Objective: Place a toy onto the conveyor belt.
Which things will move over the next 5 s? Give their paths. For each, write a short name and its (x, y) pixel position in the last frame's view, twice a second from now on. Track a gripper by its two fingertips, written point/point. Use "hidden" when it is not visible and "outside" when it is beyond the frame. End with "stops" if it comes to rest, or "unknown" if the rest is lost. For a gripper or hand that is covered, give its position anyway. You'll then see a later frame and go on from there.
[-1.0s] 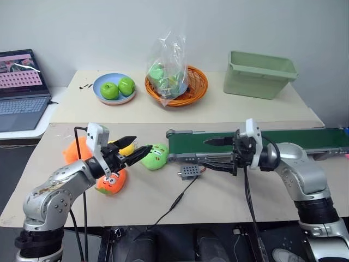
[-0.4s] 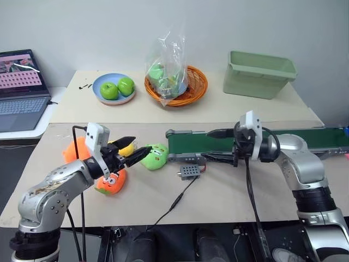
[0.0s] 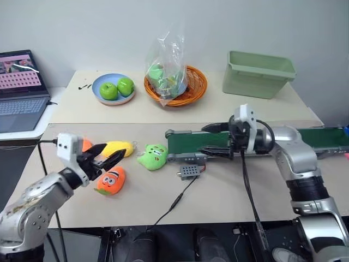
plain orange plush toy: (81, 151) (81, 151) (81, 151) (81, 151) (82, 151) (82, 149) (85, 127) (110, 125) (139, 120) (176, 129) (195, 136)
left gripper: (107, 144)/(126, 149) (56, 161)/(77, 157) (55, 169)/(56, 166) (62, 163)/(63, 158) (69, 157)/(71, 150) (77, 159)/(78, 155) (80, 139)/(81, 136) (102, 130)/(104, 132) (127, 123)/(129, 121) (166, 130)/(168, 127) (170, 130)/(174, 134)

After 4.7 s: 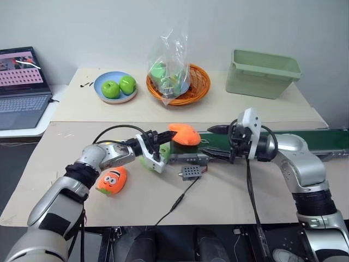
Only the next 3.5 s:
plain orange plush toy: (185, 135) (201, 136) (218, 138) (243, 141) (270, 141) (296, 139) hidden (347, 136)
left gripper: (175, 134)/(177, 132) (166, 128)/(172, 135) (157, 123)/(168, 137) (144, 122)/(157, 139) (140, 125)/(155, 140) (141, 126)/(157, 140) (148, 127)/(162, 142) (153, 130)/(167, 145)
right gripper: (207, 129)/(200, 150) (207, 128)/(201, 149) (207, 126)/(202, 147) (206, 121)/(201, 143) (204, 119)/(199, 141) (202, 117)/(198, 140) (203, 119)/(198, 141) (203, 121)/(199, 142)

